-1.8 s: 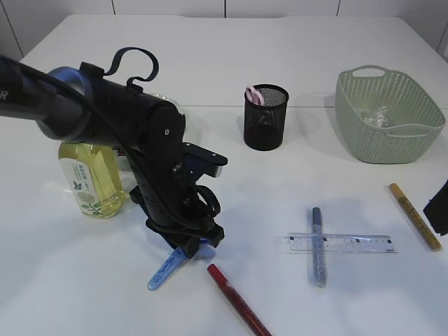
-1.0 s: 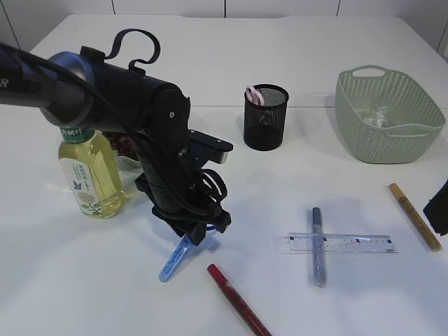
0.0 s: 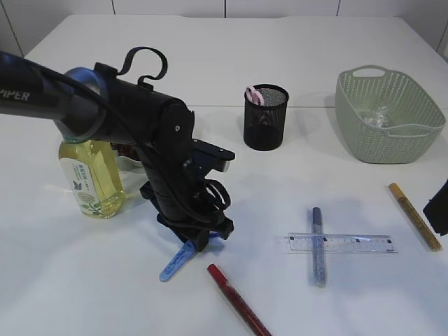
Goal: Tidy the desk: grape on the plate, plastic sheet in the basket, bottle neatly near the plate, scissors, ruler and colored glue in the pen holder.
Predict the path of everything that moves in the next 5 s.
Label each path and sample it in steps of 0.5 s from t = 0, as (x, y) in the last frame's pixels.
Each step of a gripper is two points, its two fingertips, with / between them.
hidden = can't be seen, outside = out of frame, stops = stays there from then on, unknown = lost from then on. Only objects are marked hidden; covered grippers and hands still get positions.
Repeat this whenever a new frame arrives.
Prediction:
blue scissors: (190, 248) (192, 249) (192, 249) (192, 249) (192, 249) (192, 249) (189, 252) (186, 256) (189, 249) (218, 246) (218, 246)
robot's left gripper: (191, 238)/(202, 244) (190, 237)/(204, 244) (189, 241)/(202, 248) (188, 243)/(202, 251) (189, 245)/(200, 250) (189, 246)/(198, 250) (188, 243)/(196, 248) (181, 251)/(190, 256) (183, 241)/(192, 246) (201, 192)/(208, 195) (195, 205)/(207, 209)

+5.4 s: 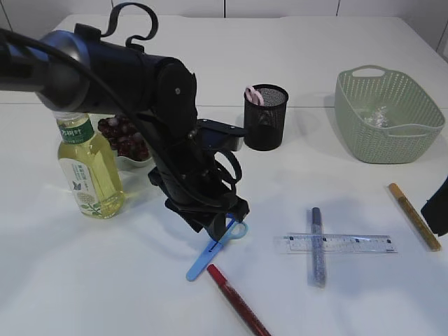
robot's left gripper: (204, 226)/(219, 233) (202, 227)/(219, 236) (207, 242)/(223, 252) (206, 240)/(222, 251) (208, 242)/(224, 252) (214, 242)/(230, 252) (215, 243)/(231, 253) (211, 237)/(226, 248) (211, 236)/(224, 245) (210, 236)/(223, 245) (207, 241)/(223, 251)

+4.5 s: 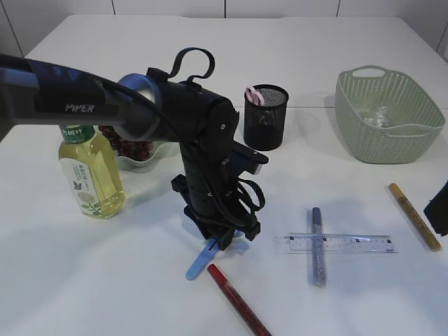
blue scissors: (216, 245) (216, 245) (216, 245) (216, 246) (216, 248) (216, 248) (216, 249) (212, 253) (209, 244) (212, 236) (221, 206)
robot's left gripper: (210, 236)/(223, 245) (207, 240)/(224, 250) (206, 246)/(222, 256) (208, 249)/(225, 259) (211, 250)/(221, 257) (211, 251)/(220, 257) (211, 250)/(220, 255) (204, 249)/(213, 254) (207, 238)/(216, 243) (209, 233)/(219, 238) (217, 204)/(226, 208)

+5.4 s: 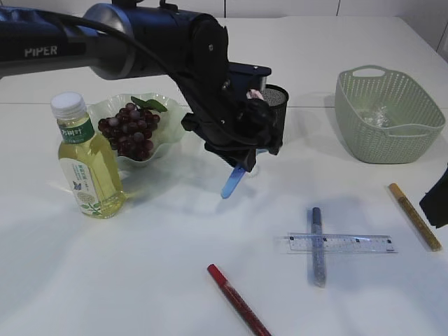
blue scissors: (244, 167) (260, 135) (280, 83) (290, 33) (277, 31) (278, 49) (275, 53) (274, 55) (274, 55) (274, 55) (273, 59)
robot's left gripper: (240, 163)/(249, 165) (256, 133)/(265, 135) (274, 86)/(283, 88) (282, 27)/(292, 29) (275, 27)/(284, 29) (276, 45)/(284, 47) (269, 50)/(278, 52) (270, 48)/(278, 50) (269, 49)/(278, 50) (269, 49)/(278, 51) (268, 52)/(278, 54)
robot's right gripper: (430, 218)/outside (433, 214)/outside (436, 210)/outside (444, 208)/outside outside outside outside outside stops

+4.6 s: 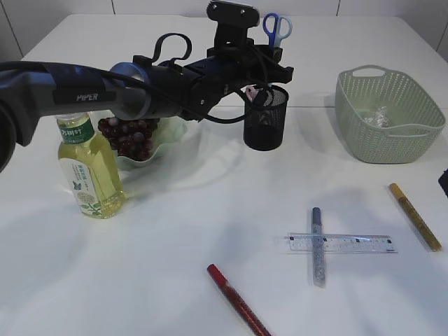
blue scissors: (274, 55) (272, 60) (270, 72) (261, 106) (260, 111) stops
pink scissors: (261, 112) (261, 112) (263, 112) (269, 113) stops
robot's left gripper: (269, 49)/(278, 51) (268, 53)/(278, 55) (267, 54)/(278, 56) (266, 56)/(278, 59) (247, 59)/(261, 60) (174, 79)/(191, 82) (144, 27)/(168, 28) (133, 5)/(158, 5) (128, 3)/(153, 3) (117, 0)/(143, 2) (117, 0)/(143, 2)
robot's right gripper: outside (447, 193)/outside outside outside outside outside (407, 222)/(419, 200) (385, 238)/(387, 214) (361, 215)/(357, 188) (348, 206)/(352, 173) (366, 234)/(354, 199)

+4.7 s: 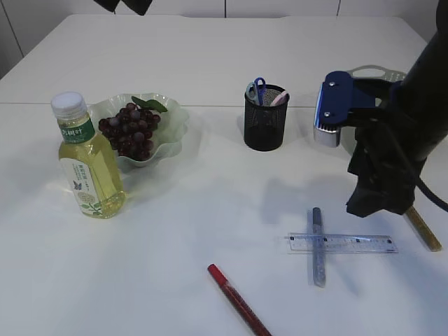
robot's right gripper: (355, 211)/(354, 176) (363, 252)/(350, 218) (348, 262)/(337, 230) (344, 254)/(336, 224) (343, 260)/(335, 231) (342, 261)/(334, 232) (341, 260)/(333, 231) (337, 259)/(330, 231) (337, 258)/(331, 232) (336, 255)/(331, 234) (333, 256)/(328, 234)

